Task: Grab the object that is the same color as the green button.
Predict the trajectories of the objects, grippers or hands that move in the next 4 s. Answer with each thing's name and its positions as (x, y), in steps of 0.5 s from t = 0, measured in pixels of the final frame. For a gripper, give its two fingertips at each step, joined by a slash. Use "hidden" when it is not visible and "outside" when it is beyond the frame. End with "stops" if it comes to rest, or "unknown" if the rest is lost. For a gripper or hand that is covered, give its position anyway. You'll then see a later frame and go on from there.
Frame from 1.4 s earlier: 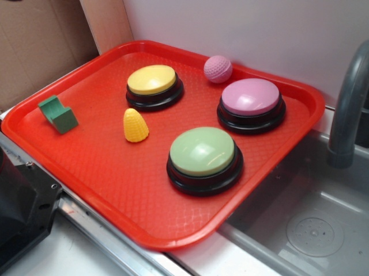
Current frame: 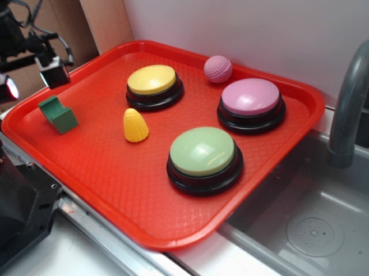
green arch block: (58, 114) (60, 116) (65, 117) (65, 116) (65, 116) (65, 116) (65, 116) (68, 120) (67, 121)
robot's right gripper: (17, 98)/(59, 86) (52, 126)/(91, 112) (64, 132)/(99, 121) (74, 114)/(91, 111) (51, 58)/(59, 60) (44, 71)/(50, 81) (73, 107)/(77, 131) (81, 118)/(82, 133) (76, 121)/(78, 131)

